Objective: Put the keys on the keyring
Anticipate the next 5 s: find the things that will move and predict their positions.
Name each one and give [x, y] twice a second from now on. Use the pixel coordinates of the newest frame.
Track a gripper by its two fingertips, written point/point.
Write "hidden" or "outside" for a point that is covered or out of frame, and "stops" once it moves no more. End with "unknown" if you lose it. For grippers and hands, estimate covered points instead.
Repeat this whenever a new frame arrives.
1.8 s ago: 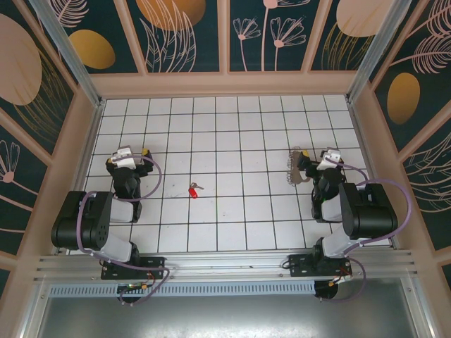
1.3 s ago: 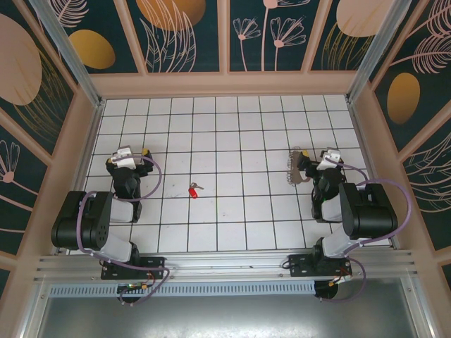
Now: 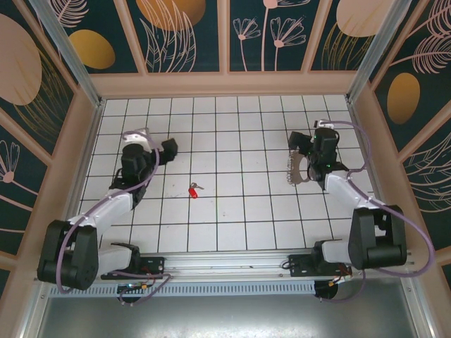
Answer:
metal key holder plate with rings: [298, 166] [298, 166] [298, 166] [290, 168] [284, 170] [282, 170] stops
robot's left gripper: [149, 144]/[171, 140] [173, 152]/[194, 152] [175, 152]/[195, 152] [175, 156]/[195, 155] [174, 157]/[194, 156] [175, 160]/[194, 159] stops
robot's right gripper: [296, 135]/[320, 141] [292, 148]/[309, 151] [289, 152]/[298, 154] [275, 156]/[283, 156] [264, 163]/[270, 163] [270, 154]/[274, 154] [268, 159]/[271, 159] [266, 159]/[268, 159] stops

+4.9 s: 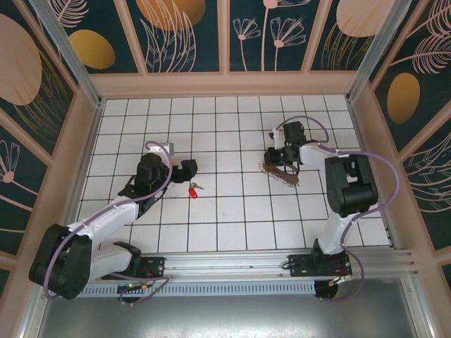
metal key holder plate with rings: [281, 171] [269, 170] [250, 176] [230, 182] [225, 191] [228, 191] [232, 189] [234, 190] [230, 189] [232, 184] [234, 185]
robot's left gripper: [175, 162]/[194, 161] [177, 159]/[196, 159] [194, 154]/[204, 161] [215, 163]/[219, 170] [221, 168]/[224, 174] [227, 171]/[229, 178] [232, 177]/[232, 177] stops
robot's right gripper: [266, 160]/[266, 160] [254, 158]/[254, 158] [243, 160]/[243, 160] [235, 169]/[235, 169] [235, 173]/[235, 173] [235, 174]/[235, 174] [235, 174]/[235, 174] [235, 175]/[235, 174] [237, 182]/[236, 170] [238, 183]/[239, 171] [235, 183]/[236, 175]

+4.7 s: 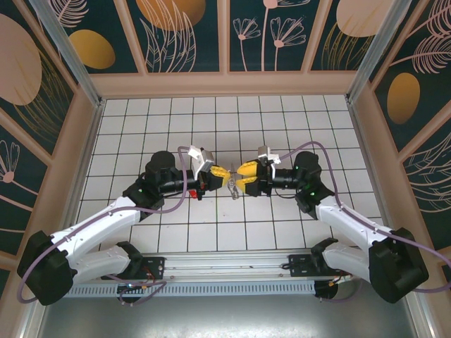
robot's left gripper: [229, 175]/[229, 175] [229, 175]/[229, 175] [229, 174]/[229, 174] [229, 175]/[229, 175] [229, 175]/[229, 175] [229, 175]/[229, 175] [228, 174]/[228, 174] [226, 175]/[226, 175] [219, 169]/[224, 179] [226, 167]/[230, 178] [231, 170]/[234, 179]
robot's right gripper: [237, 182]/[238, 172] [235, 184]/[235, 176] [232, 186]/[232, 179] [232, 186]/[232, 179] [232, 186]/[232, 180] [232, 182]/[232, 182] [232, 182]/[232, 182] [236, 176]/[236, 176] [238, 174]/[238, 174] [239, 176]/[239, 176] [239, 179]/[239, 179]

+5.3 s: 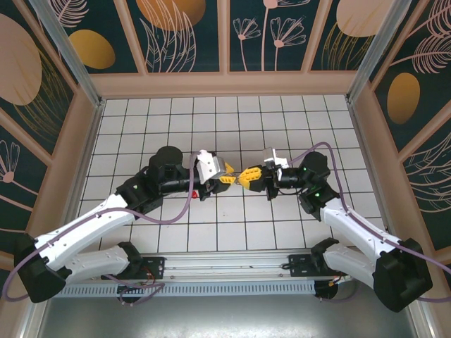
metal key holder plate with rings: [232, 178] [232, 180] [233, 182] [232, 185] [231, 188] [230, 189] [229, 188] [229, 187] [228, 187] [229, 187] [232, 188]
robot's left gripper: [234, 172]/[236, 178] [231, 168]/[235, 183] [226, 169]/[232, 186] [226, 176]/[228, 185] [227, 189]/[227, 189] [225, 190]/[225, 190] [224, 189]/[224, 189] stops
robot's right gripper: [239, 179]/[239, 179] [239, 179]/[239, 179] [238, 180]/[238, 180] [237, 184]/[237, 184] [236, 183]/[236, 183] [234, 185]/[234, 184] [234, 188]/[234, 183] [237, 185]/[238, 180] [233, 185]/[235, 180] stops

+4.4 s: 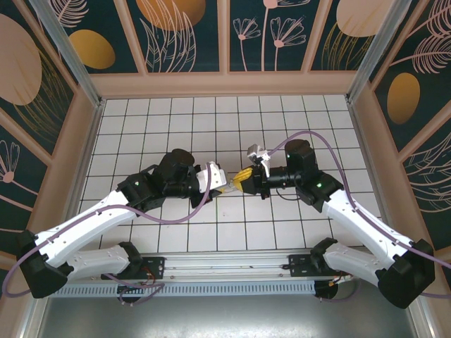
metal key holder plate with rings: [228, 187] [231, 188] [235, 189] [235, 187] [233, 190] [231, 194] [228, 193] [224, 193] [223, 195] [224, 195] [227, 194]
robot's left gripper: [223, 187]/[223, 187] [223, 187]/[223, 187] [222, 174]/[226, 185] [225, 174]/[228, 186] [232, 183]/[233, 187] [232, 185]/[232, 185] [226, 182]/[226, 182] [225, 184]/[225, 184] [225, 185]/[225, 185] [225, 185]/[225, 185] [225, 185]/[226, 191]
robot's right gripper: [234, 183]/[234, 181] [234, 182]/[234, 182] [237, 181]/[237, 181] [238, 181]/[238, 181] [237, 180]/[237, 180] [237, 180]/[237, 180] [236, 177]/[238, 166] [232, 181]/[235, 173] [229, 184]/[231, 180] [229, 183]/[229, 183] [237, 192]/[237, 192]

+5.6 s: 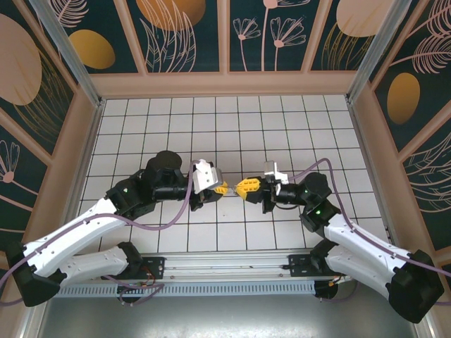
metal key holder plate with rings: [230, 192] [232, 191] [234, 192] [236, 198] [237, 204] [239, 202] [239, 196] [236, 197] [229, 197] [224, 199] [228, 199]
robot's left gripper: [226, 186]/[227, 189] [229, 187]/[229, 188] [231, 185]/[232, 189] [228, 182]/[229, 190] [231, 182]/[233, 190] [234, 183]/[235, 191] [238, 189]/[238, 189] [229, 184]/[229, 184] [226, 183]/[226, 183] [225, 186]/[225, 186] [226, 187]/[226, 187]
robot's right gripper: [237, 188]/[237, 188] [238, 182]/[238, 182] [237, 179]/[237, 179] [242, 186]/[242, 186] [244, 188]/[244, 188] [242, 188]/[242, 188] [242, 188]/[242, 188] [247, 184]/[249, 173] [235, 187]/[237, 179] [233, 188]/[235, 181] [229, 187]/[229, 184]

